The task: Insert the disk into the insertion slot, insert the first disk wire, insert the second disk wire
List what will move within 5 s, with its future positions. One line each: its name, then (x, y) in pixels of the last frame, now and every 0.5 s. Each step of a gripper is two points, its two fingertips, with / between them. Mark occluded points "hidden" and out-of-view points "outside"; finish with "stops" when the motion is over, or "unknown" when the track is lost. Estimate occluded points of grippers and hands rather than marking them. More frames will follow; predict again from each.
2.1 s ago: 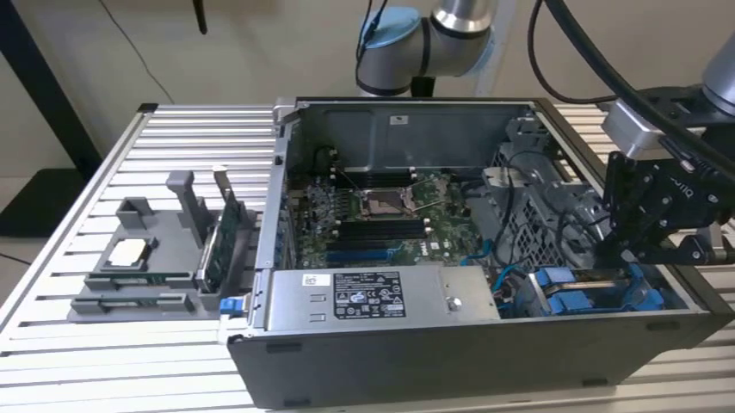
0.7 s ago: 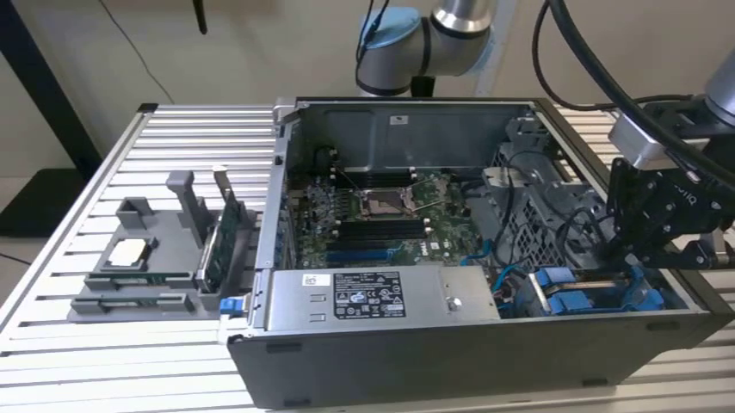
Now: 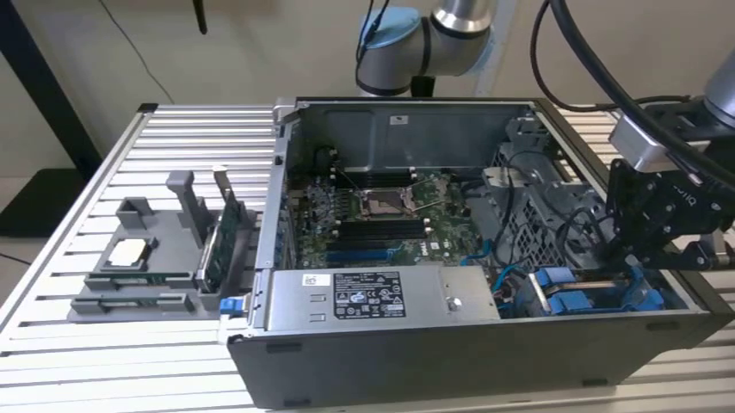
gripper: (610, 261)/(615, 268) (610, 262)/(615, 269) (609, 262)/(615, 269) (609, 262)/(614, 269) (608, 262)/(613, 269) (608, 262)/(613, 269) (605, 266)/(610, 273) (604, 260)/(613, 273) (611, 251)/(620, 264) (614, 246)/(624, 260) (617, 242)/(627, 256)

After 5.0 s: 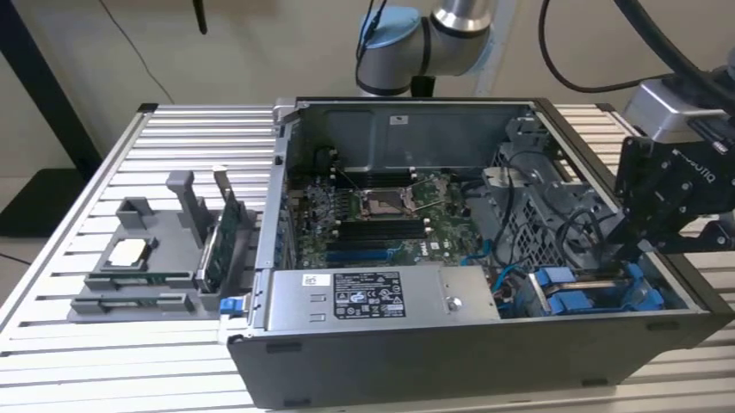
gripper: (617, 242)/(627, 256) (620, 239)/(629, 252) (621, 238)/(631, 251) (622, 238)/(632, 251) (625, 237)/(635, 251) (626, 237)/(636, 251) (625, 235)/(635, 248) (628, 231)/(638, 244) stops

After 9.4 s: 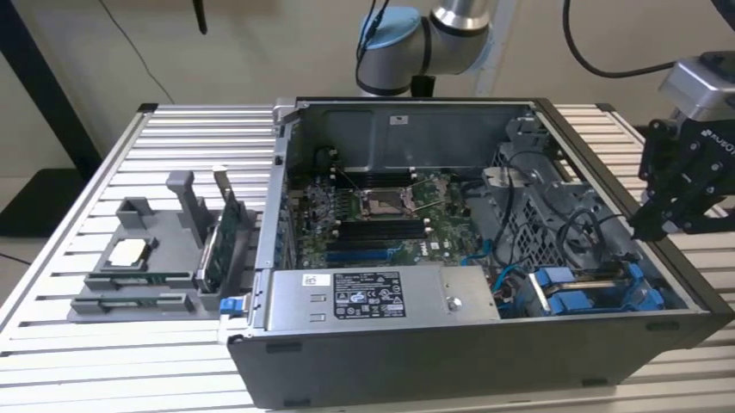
black disk cable: (599, 220) (599, 220) (599, 220) (599, 220) (598, 219) (598, 218) (597, 216) (594, 215) (592, 213) stops
gripper: (640, 225)/(649, 238) (639, 224)/(649, 237) (639, 225)/(648, 238) (638, 226)/(646, 236) (639, 228)/(643, 233) (641, 227)/(644, 231) (640, 224)/(643, 228) (637, 221)/(641, 226) (635, 219)/(638, 224) (632, 216)/(636, 221) (629, 214)/(633, 219)

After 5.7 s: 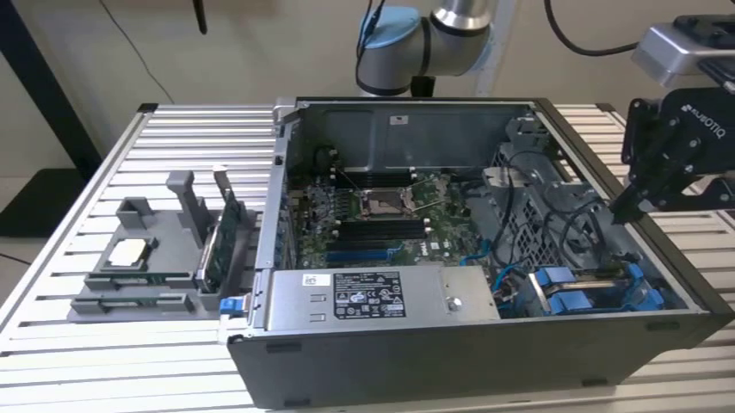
black disk cable: (582, 208) (577, 207) (574, 208) (571, 211) (570, 215) (570, 219) stops
gripper: (622, 212)/(626, 217) (613, 212)/(617, 217) (606, 214)/(609, 219) (602, 220)/(605, 225) (599, 227)/(603, 232) (598, 234)/(602, 239) (600, 239)/(604, 244) stops

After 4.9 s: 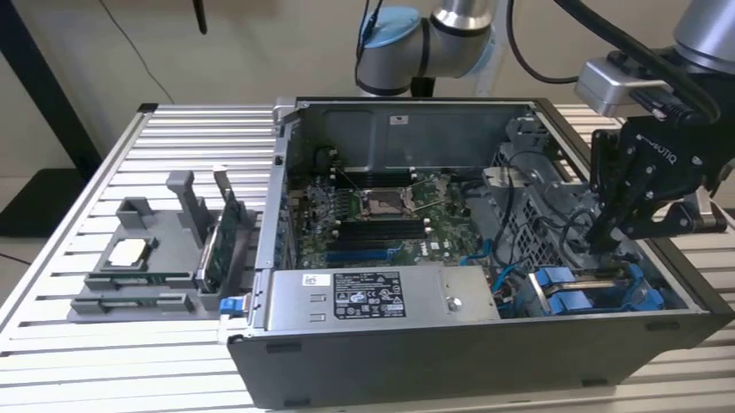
black disk cable: (571, 224) (571, 224) (571, 224) (571, 226) (571, 229) (571, 232) (569, 235) stops
gripper: (598, 242)/(602, 247) (598, 243)/(601, 247) (598, 243)/(601, 248) (597, 245)/(601, 250) (598, 251)/(601, 256) (597, 255)/(600, 260) (595, 258)/(599, 262) stops

